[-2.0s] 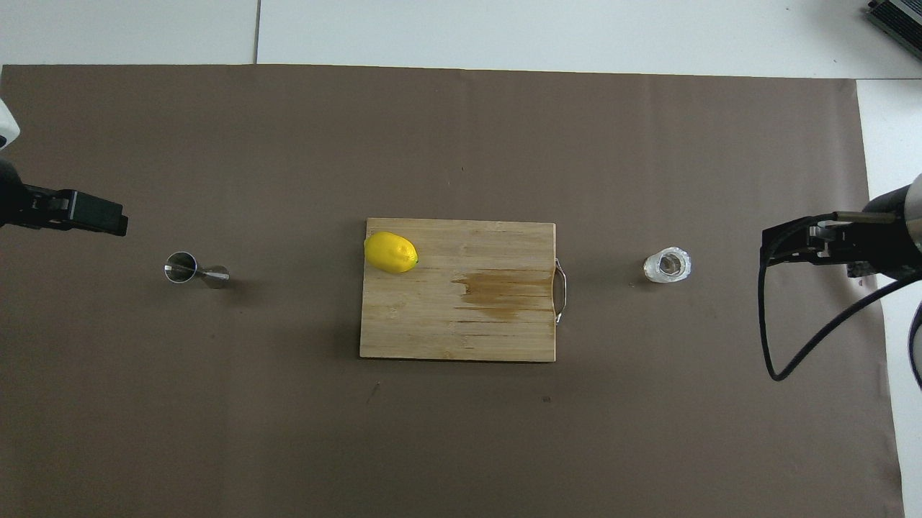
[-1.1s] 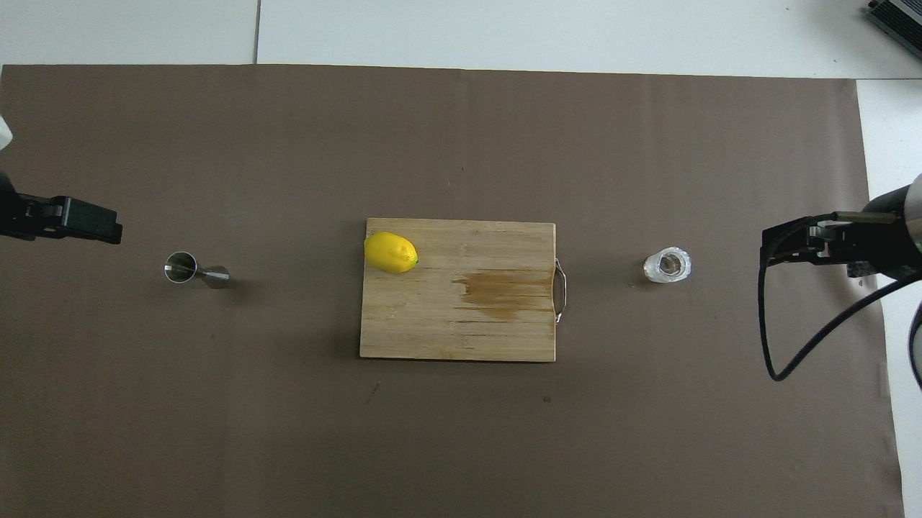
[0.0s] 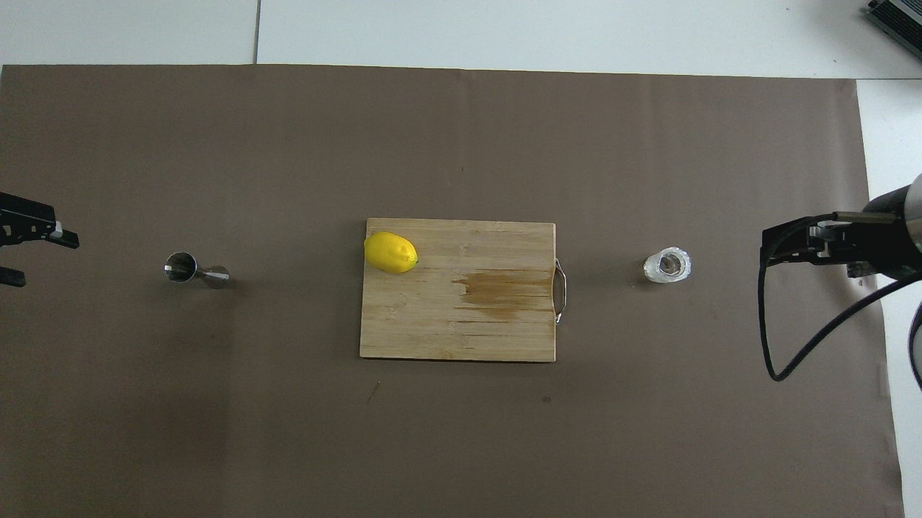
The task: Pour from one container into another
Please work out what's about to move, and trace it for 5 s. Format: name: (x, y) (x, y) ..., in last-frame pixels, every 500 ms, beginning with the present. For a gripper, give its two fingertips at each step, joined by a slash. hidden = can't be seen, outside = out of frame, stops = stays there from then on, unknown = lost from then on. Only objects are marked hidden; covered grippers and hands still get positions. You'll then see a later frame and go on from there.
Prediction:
robot's left gripper: (66, 238)/(15, 275) (78, 228)/(43, 270) (100, 227)/(90, 279) (121, 247)/(122, 301) (136, 253)/(143, 305) (148, 242)/(156, 295) (173, 240)/(179, 293) (189, 248)/(192, 301) stops

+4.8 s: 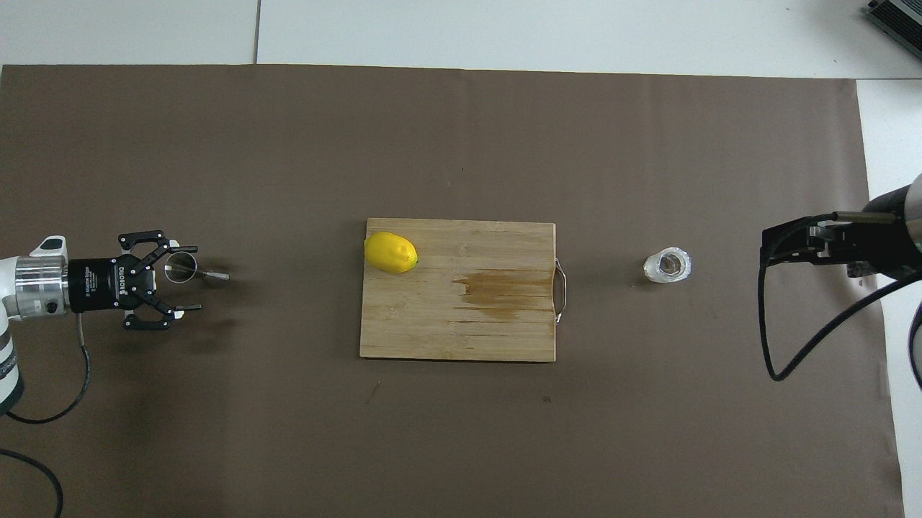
steel jigger: (196, 270) (196, 270) (196, 270) (188, 274) (178, 270) (187, 246) (249, 216) (359, 209) (454, 251) (474, 274) (484, 292)
robot's left gripper: (190, 249)/(195, 302) (193, 252)/(197, 299) (197, 257)/(200, 293) (203, 271)/(204, 276) (193, 249)/(194, 255) (214, 232)/(215, 237) (276, 208)/(277, 214) (387, 199)/(389, 205) (477, 238)/(480, 243) (496, 271)/(499, 275) (499, 280)/(502, 284)

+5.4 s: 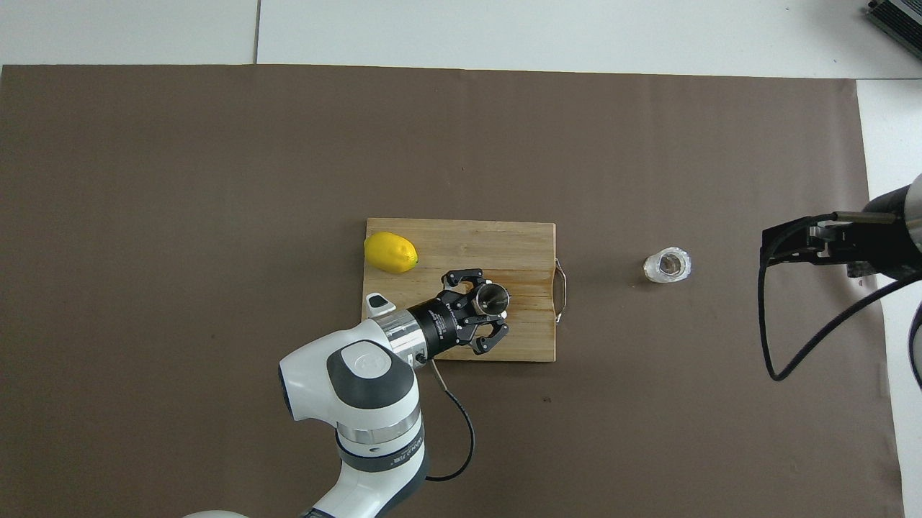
robot's left gripper: (503, 286)/(506, 290) (503, 287)/(506, 292) (502, 289)/(505, 295) (497, 280)/(509, 305) (498, 282)/(507, 300) (490, 273)/(506, 308) (475, 267)/(497, 315) (471, 278)/(488, 328) (454, 278)/(469, 329) (426, 264)/(438, 318) (363, 264)/(360, 321)

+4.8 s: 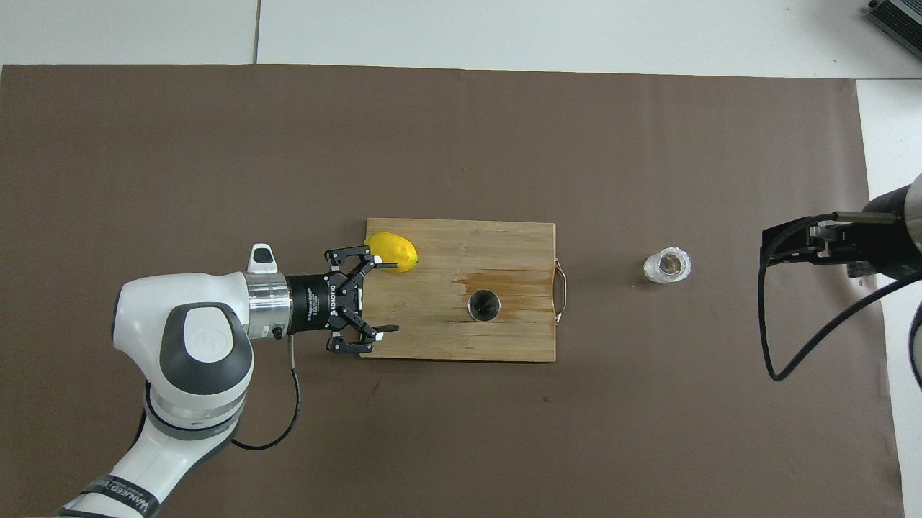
robot's left gripper: (386, 263)/(388, 320) (308, 264)/(296, 321) (264, 243)/(239, 296) (208, 245)/(167, 287) (163, 222)/(109, 252) (159, 217)/(94, 233) (116, 221)/(40, 226) (87, 233)/outside (93, 238)/(7, 237) (87, 240)/(2, 241) (85, 240)/outside
robot's right gripper: (849, 267)/(766, 257) (849, 267)/(766, 257) (849, 267)/(766, 257) (849, 267)/(766, 257) (855, 261)/(775, 263) (811, 248)/(750, 282) (781, 234)/(749, 285) (737, 226)/(723, 277) (703, 233)/(698, 284) (676, 243)/(675, 292) (667, 244)/(666, 292)

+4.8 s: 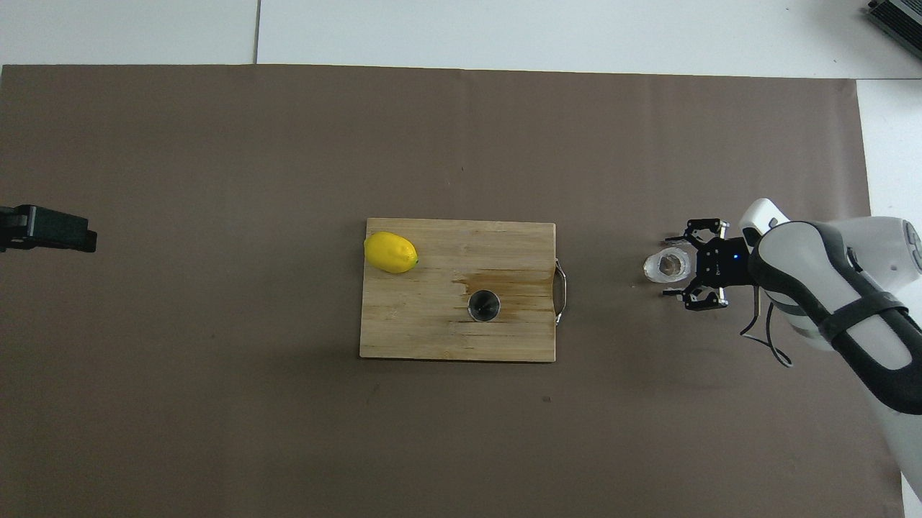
small clear glass: (667, 266) (667, 266) (667, 266) (665, 264) (657, 260) (631, 252) (605, 248) (567, 257) (549, 266) (526, 277) (516, 281)
robot's right gripper: (668, 244)/(667, 292) (665, 244)/(664, 292) (660, 249)/(660, 285) (657, 254)/(657, 280) (651, 251)/(651, 277) (626, 242)/(624, 269) (589, 241)/(585, 269) (561, 249)/(558, 278) (539, 262)/(537, 291) (525, 269)/(523, 299) (525, 268)/(523, 298)

